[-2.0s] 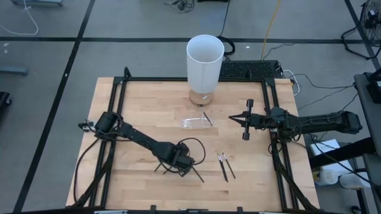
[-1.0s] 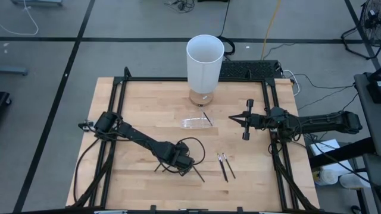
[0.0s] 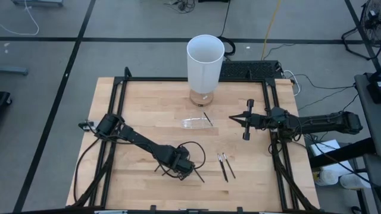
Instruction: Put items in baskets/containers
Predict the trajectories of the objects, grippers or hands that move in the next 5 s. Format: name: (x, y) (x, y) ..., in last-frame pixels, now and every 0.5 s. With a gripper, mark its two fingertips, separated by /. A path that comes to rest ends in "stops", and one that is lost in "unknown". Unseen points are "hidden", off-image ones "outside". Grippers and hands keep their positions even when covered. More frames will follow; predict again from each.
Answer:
robot's left gripper: (175, 164)/(177, 166) (175, 167)/(175, 167) (180, 161)/(180, 161) (179, 158)/(179, 158) (180, 157)/(181, 158) (182, 155)/(186, 161) (178, 156)/(181, 162) (176, 158)/(179, 163) (178, 158)/(180, 162) stops

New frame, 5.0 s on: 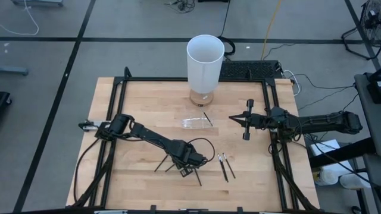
robot's left gripper: (179, 157)/(181, 161) (178, 156)/(180, 160) (180, 153)/(182, 158) (180, 153)/(182, 158) (177, 154)/(179, 159) (177, 157)/(180, 161) (177, 158)/(180, 162) (179, 161)/(179, 162) (181, 159)/(181, 159) (183, 158)/(183, 158) (187, 146)/(187, 146)

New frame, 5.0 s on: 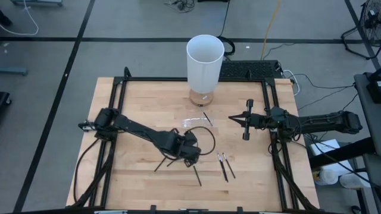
robot's left gripper: (187, 146)/(187, 146) (184, 154)/(185, 155) (179, 151)/(182, 156) (178, 152)/(182, 157) (180, 156)/(182, 158) (182, 155)/(183, 156) (183, 153)/(183, 153) (182, 147)/(182, 148) (177, 145)/(181, 150) (178, 148)/(181, 151) (180, 150)/(181, 151)

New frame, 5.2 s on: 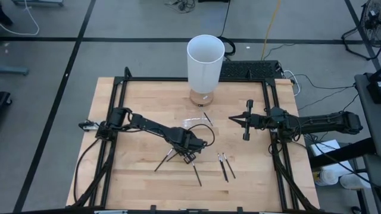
thin brown paintbrush: (177, 152) (177, 152) (177, 152) (177, 151) (177, 151) (176, 151) (176, 152) (176, 152) (175, 153) (171, 158) (167, 161)
thin black paintbrush: (164, 160) (164, 160) (164, 160) (164, 160) (160, 157) (156, 155) stops
robot's left gripper: (181, 150)/(181, 151) (182, 149)/(182, 149) (183, 146)/(183, 146) (179, 148)/(180, 149) (177, 147)/(177, 147) (177, 148)/(178, 151) (183, 147)/(183, 150) (177, 147)/(178, 149) (180, 147)/(185, 154) (170, 142)/(175, 148) (168, 143)/(175, 148)

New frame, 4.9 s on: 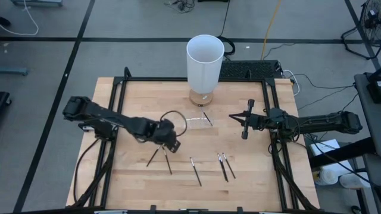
thin brown paintbrush: (167, 161) (167, 161) (167, 161) (166, 161) (166, 161) (167, 160) (167, 160) (169, 157) (173, 147) (183, 123) (198, 98)
robot's left gripper: (169, 137)/(176, 142) (165, 158)/(172, 162) (161, 160)/(169, 164) (163, 158)/(170, 160) (166, 157)/(168, 158) (170, 157)/(171, 157) (171, 157)/(171, 157) (171, 155)/(172, 155) (178, 140)/(179, 140) (189, 112)/(189, 112) (199, 96)/(199, 96)

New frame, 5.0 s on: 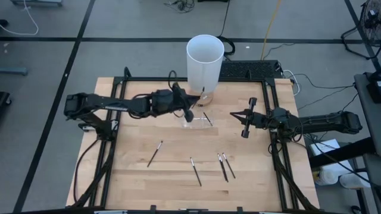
thin brown paintbrush: (198, 98) (192, 108) (190, 113) (189, 113) (188, 114) stops
robot's left gripper: (199, 96)/(199, 96) (189, 104)/(190, 105) (190, 110)/(191, 111) (190, 113)/(190, 113) (189, 112)/(190, 113) (188, 108)/(191, 113) (162, 103)/(163, 104) (154, 106)/(154, 106) (158, 116)/(158, 116) (156, 107)/(157, 109) (156, 106)/(156, 108)
robot's right gripper: (230, 113)/(230, 113) (230, 113)/(230, 113) (230, 113)/(230, 113) (230, 113)/(230, 113) (230, 113)/(230, 113) (230, 113)/(230, 113) (229, 114)/(229, 114) (230, 114)/(230, 114) (215, 133)/(215, 133) (229, 152)/(229, 152) (229, 162)/(232, 158)

